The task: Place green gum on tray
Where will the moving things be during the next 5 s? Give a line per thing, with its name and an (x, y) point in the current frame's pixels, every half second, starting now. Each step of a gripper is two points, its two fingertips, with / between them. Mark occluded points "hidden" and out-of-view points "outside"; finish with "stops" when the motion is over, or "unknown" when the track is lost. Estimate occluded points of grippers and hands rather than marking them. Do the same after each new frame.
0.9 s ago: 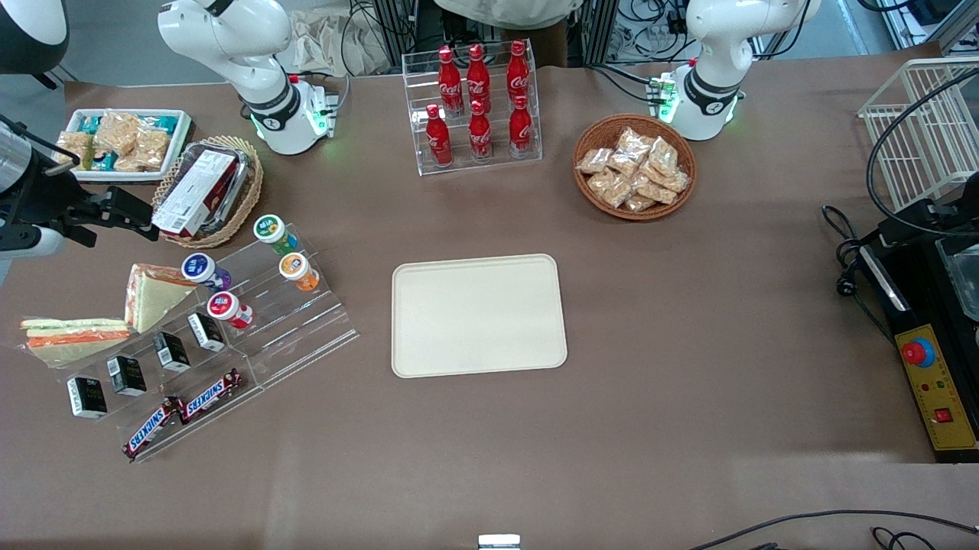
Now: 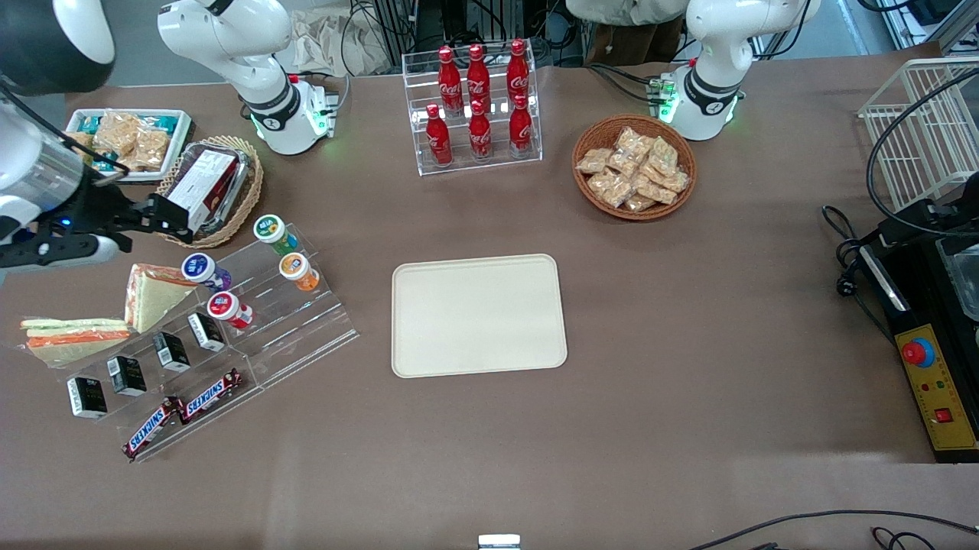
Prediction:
green gum bottle: (275, 234) (275, 234) (275, 234) (275, 234) (275, 234) (275, 235) (271, 236) (257, 227) (267, 206) (324, 202) (409, 234)
gripper: (133, 245)/(189, 238) (189, 239)/(238, 233) (223, 240)/(268, 236) (240, 242)/(283, 239) (245, 237)/(287, 234) (251, 235)/(285, 232) (256, 235)/(282, 234) (239, 225)/(268, 223) (206, 192)/(240, 189) (306, 180)/(339, 183) (399, 229)/(427, 235)

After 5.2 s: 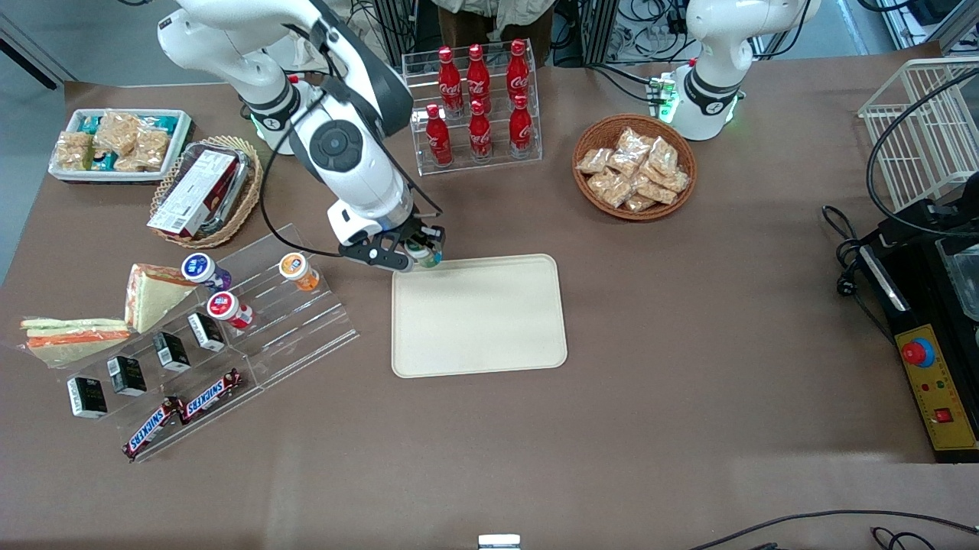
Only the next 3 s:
green gum bottle: (425, 255) (425, 276) (421, 282) stops
gripper: (410, 245)/(435, 250) (410, 267)/(434, 272) (407, 276)/(430, 281) (395, 276)/(431, 285) (392, 275)/(431, 283) (351, 220)/(403, 225) (222, 207)/(285, 206)

